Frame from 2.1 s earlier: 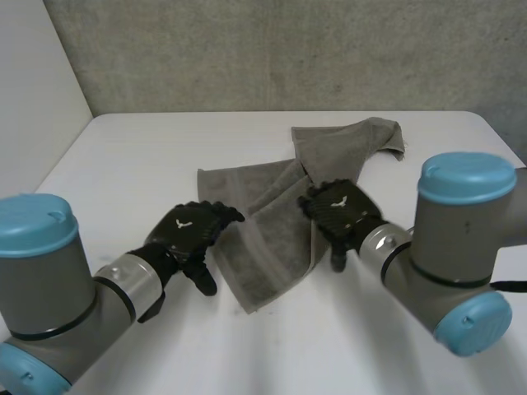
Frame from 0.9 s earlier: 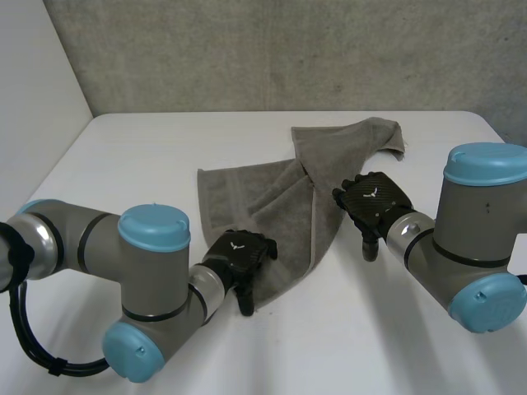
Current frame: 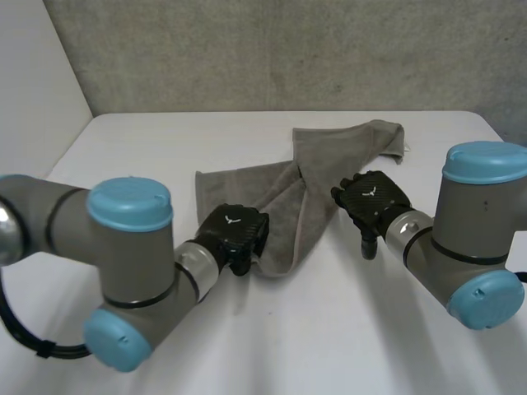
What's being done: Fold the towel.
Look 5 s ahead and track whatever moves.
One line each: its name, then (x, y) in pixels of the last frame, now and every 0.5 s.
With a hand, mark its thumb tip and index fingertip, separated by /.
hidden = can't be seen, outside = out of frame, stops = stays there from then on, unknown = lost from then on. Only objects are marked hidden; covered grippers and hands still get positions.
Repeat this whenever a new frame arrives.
gray towel: (290, 197) (253, 230) (247, 233) (268, 234) (280, 277) (281, 288) (281, 288) (283, 279) (293, 244) (303, 209) (298, 168)
left robot hand: (246, 267)/(259, 253) (168, 327)/(184, 307) (147, 319)/(161, 300) (144, 269)/(157, 253) (142, 264)/(156, 250) (139, 272)/(154, 257) (136, 276)/(152, 262) (128, 262)/(144, 248) (94, 193)/(113, 178) (60, 124)/(81, 108) (97, 164)/(111, 151)
right robot hand: (368, 256)/(334, 193) (340, 220)/(296, 161) (284, 228)/(259, 206) (339, 273)/(308, 248) (359, 302)/(299, 250) (335, 299)/(277, 256) (309, 285)/(267, 257) (315, 246)/(291, 230) (408, 146)/(392, 131) (502, 45)/(492, 33) (492, 128)/(467, 104)

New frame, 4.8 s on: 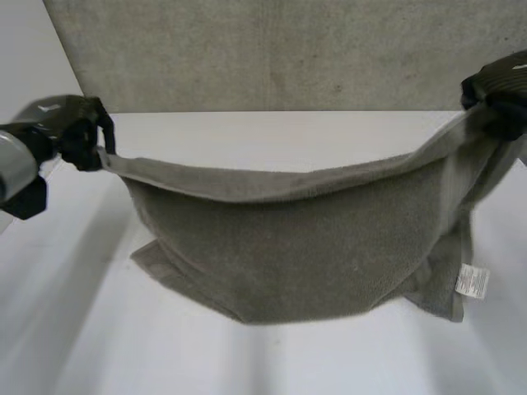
gray towel: (305, 230) (288, 74) (268, 194) (286, 213) (292, 224) (285, 224) (285, 223) (284, 223) (284, 223) (350, 230) (317, 230)
left robot hand: (97, 164)/(111, 151) outside (119, 188)/(129, 179) (88, 206)/(101, 194) (88, 207)/(101, 194) (121, 194)/(131, 175) (137, 200)/(145, 160) (146, 204)/(153, 145) (142, 226)/(152, 160) (143, 233)/(152, 165) (142, 235)/(152, 167)
right robot hand: (492, 128)/(467, 104) outside (408, 183)/(393, 169) (466, 180)/(447, 163) (475, 181)/(457, 162) (439, 188)/(422, 162) (440, 192)/(422, 150) (446, 188)/(426, 131) (431, 261)/(405, 197) (524, 237)/(525, 191) (298, 197)/(274, 165)

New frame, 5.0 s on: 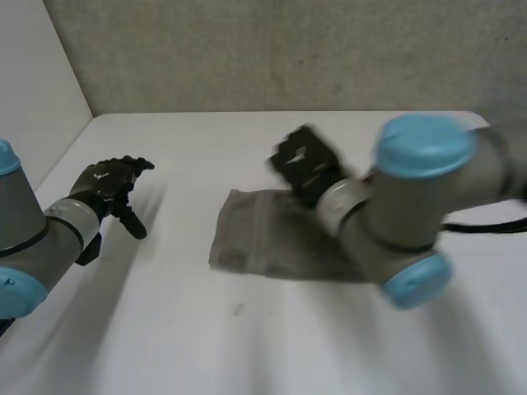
gray towel: (317, 230) (303, 236) (303, 236) (302, 236) (294, 236) (276, 237) (254, 239) (252, 236) (250, 234) (245, 237) (241, 242)
left robot hand: (142, 235)/(152, 167) (170, 235)/(185, 163) (260, 246)/(291, 169) (267, 265)/(293, 198) (233, 263)/(252, 194) (188, 258)/(198, 188) (154, 250)/(158, 179) (161, 247)/(166, 174) (168, 243)/(174, 169) (168, 232)/(172, 156) (164, 223)/(168, 146)
right robot hand: (298, 197)/(274, 165) (270, 264)/(242, 221) (393, 272)/(360, 203) (387, 285)/(356, 221) (385, 255)/(355, 204) (316, 251)/(284, 213) (220, 265)/(184, 231) (231, 245)/(200, 207) (243, 225)/(216, 184) (251, 230)/(220, 172) (255, 243)/(218, 169)

